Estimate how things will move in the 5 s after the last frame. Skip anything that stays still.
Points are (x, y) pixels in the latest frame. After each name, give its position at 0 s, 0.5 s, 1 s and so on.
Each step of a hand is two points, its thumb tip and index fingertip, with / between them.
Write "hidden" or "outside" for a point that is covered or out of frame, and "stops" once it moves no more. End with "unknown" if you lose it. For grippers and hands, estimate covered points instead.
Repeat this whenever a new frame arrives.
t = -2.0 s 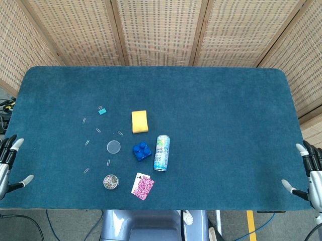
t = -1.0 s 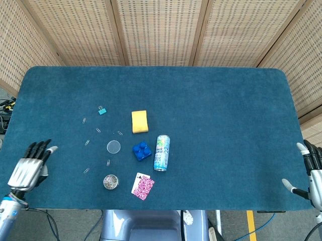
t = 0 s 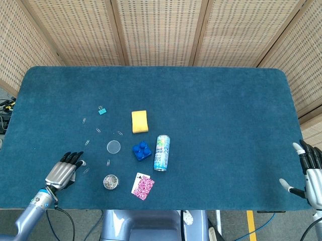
left robot hand: (74, 180)/(85, 164) (77, 183)/(87, 167) (77, 184)/(88, 170) (74, 173)/(82, 163) (78, 176)/(87, 169) (80, 181)/(90, 174) (79, 179)/(84, 168) (81, 176)/(84, 168) (83, 176)/(85, 170) (84, 175)/(86, 171) (85, 174)/(87, 171)

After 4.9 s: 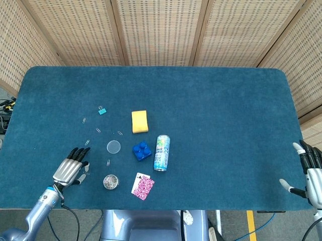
silver paper clip: (87, 173) (87, 173) (86, 170) (99, 177) (107, 181) (109, 182) stops
left robot hand: (85, 174)/(87, 171) (86, 174)/(87, 172) (85, 171)/(86, 169) (98, 178)/(99, 176) (106, 182)/(107, 180) (103, 180)/(111, 168) (88, 157)/(93, 148) (81, 144)/(87, 140) (80, 140)/(85, 139) (81, 141)/(86, 139) (85, 144)/(90, 143)

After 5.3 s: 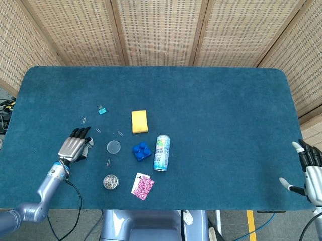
silver paper clip: (89, 146) (89, 146) (89, 146) (89, 146) (89, 147) (88, 146) (93, 154) (100, 168) (108, 182) stops
left robot hand: (87, 146)/(92, 145) (89, 148)/(91, 140) (87, 147)/(89, 142) (88, 148)/(90, 144) (89, 148)/(89, 147) (88, 147)/(88, 146) (92, 155)/(93, 153) (99, 169)/(100, 167) (107, 183)/(108, 181) (107, 181)/(119, 167) (102, 164)/(110, 160)

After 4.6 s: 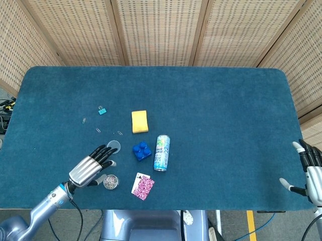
left robot hand: (106, 175)/(115, 165) (102, 161)/(108, 159) (106, 162)/(112, 160) (103, 164)/(108, 162) (98, 166)/(106, 157) (100, 168)/(105, 159) (103, 168)/(105, 162) (104, 167)/(106, 163) stops

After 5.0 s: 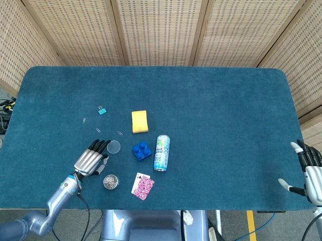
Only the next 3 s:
silver paper clip: (105, 164) (104, 163) (106, 174) (109, 181) stops
left robot hand: (104, 165)/(105, 164) (104, 163)/(105, 162) (106, 174)/(107, 173) (107, 182)/(111, 178) (105, 182)/(115, 170) (86, 180)/(92, 155) (52, 177)/(45, 141)

